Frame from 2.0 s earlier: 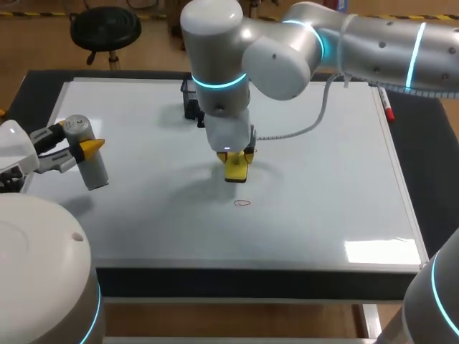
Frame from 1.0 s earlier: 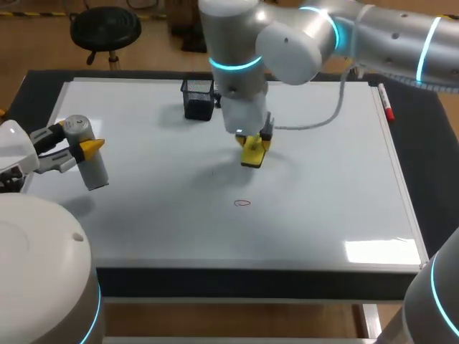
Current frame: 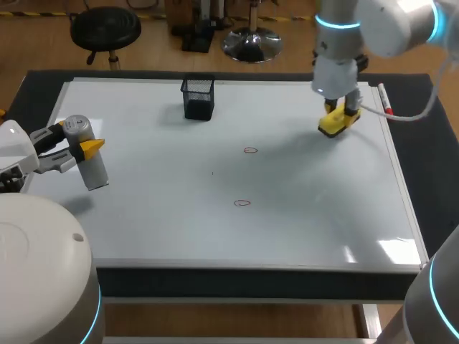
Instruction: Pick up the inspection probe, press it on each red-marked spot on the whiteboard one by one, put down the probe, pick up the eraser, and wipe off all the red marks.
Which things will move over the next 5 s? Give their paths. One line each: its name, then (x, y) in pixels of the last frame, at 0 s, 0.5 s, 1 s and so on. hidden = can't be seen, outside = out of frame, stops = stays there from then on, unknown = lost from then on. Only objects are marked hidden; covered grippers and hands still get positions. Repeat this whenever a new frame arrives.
gray inspection probe: (87, 153) (87, 153) (87, 153) (87, 153) (119, 146) (163, 138) (201, 128) (222, 123) (239, 121) (247, 120) (249, 120)
yellow whiteboard eraser: (339, 120) (352, 120) (357, 122) stops
robot's left gripper: (87, 131) (87, 131) (87, 131) (87, 131) (120, 126) (167, 119) (208, 109) (239, 104) (253, 103) (254, 103) (257, 104)
robot's right gripper: (340, 119) (355, 119) (358, 120) stops

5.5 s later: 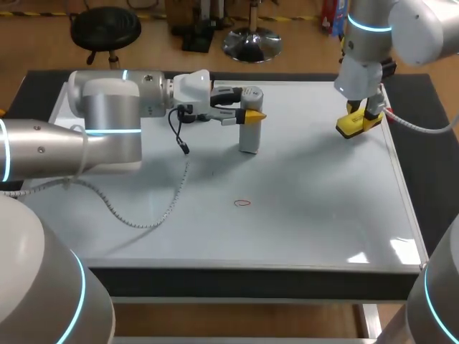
gray inspection probe: (250, 120) (250, 120) (250, 116) (249, 94) (248, 71) (247, 53) (245, 42) stops
yellow whiteboard eraser: (359, 122) (359, 122) (359, 122) (359, 122) (359, 122) (359, 122) (359, 122) (359, 122) (358, 122) (347, 120) (311, 120)
robot's left gripper: (258, 103) (259, 103) (259, 102) (257, 75) (256, 49) (255, 31) (253, 22) stops
robot's right gripper: (360, 121) (360, 121) (360, 121) (360, 121) (360, 121) (360, 121) (360, 121) (360, 121) (360, 121) (350, 117) (307, 119)

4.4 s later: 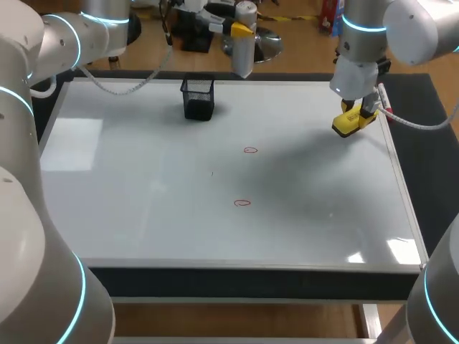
yellow whiteboard eraser: (354, 120) (316, 119) (291, 125) (267, 132) (247, 137) (245, 142) (246, 148) (254, 148) (272, 149) (283, 145) (305, 138)
robot's right gripper: (355, 119) (316, 117) (277, 124) (255, 130) (249, 133) (246, 137) (247, 145) (256, 146) (273, 147) (283, 143) (305, 135)

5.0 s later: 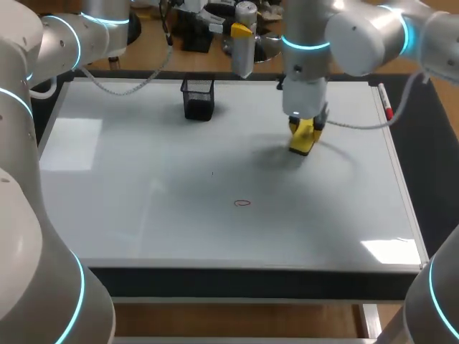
gray inspection probe: (244, 40) (244, 40) (244, 40) (244, 40) (243, 44) (242, 49) (241, 66) (238, 93) (237, 120) (238, 143) (239, 159)
yellow whiteboard eraser: (305, 138) (320, 140) (336, 141) (351, 143) stops
robot's left gripper: (253, 21) (253, 21) (253, 21) (253, 21) (253, 21) (250, 32) (249, 46) (246, 78) (243, 107) (246, 132) (248, 148)
robot's right gripper: (305, 135) (337, 137) (352, 143) stops

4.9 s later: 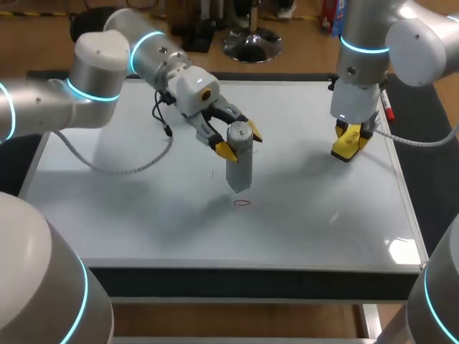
gray inspection probe: (239, 157) (242, 166) (244, 173) (244, 175) (243, 175) (242, 174) (231, 156) (214, 134) (185, 112) (162, 98) (147, 91)
robot's left gripper: (248, 145) (249, 157) (254, 162) (253, 162) (251, 162) (251, 161) (247, 151) (220, 119) (189, 96) (165, 84) (151, 76)

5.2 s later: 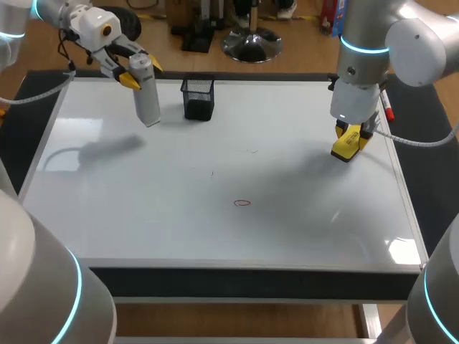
yellow whiteboard eraser: (351, 143) (351, 143) (351, 144) (319, 157) (279, 173) (254, 186) (241, 194) (239, 199) (246, 197) (263, 196) (260, 189)
robot's right gripper: (352, 141) (352, 141) (352, 142) (322, 154) (279, 169) (252, 184) (238, 191) (238, 196) (246, 194) (263, 192) (262, 186)

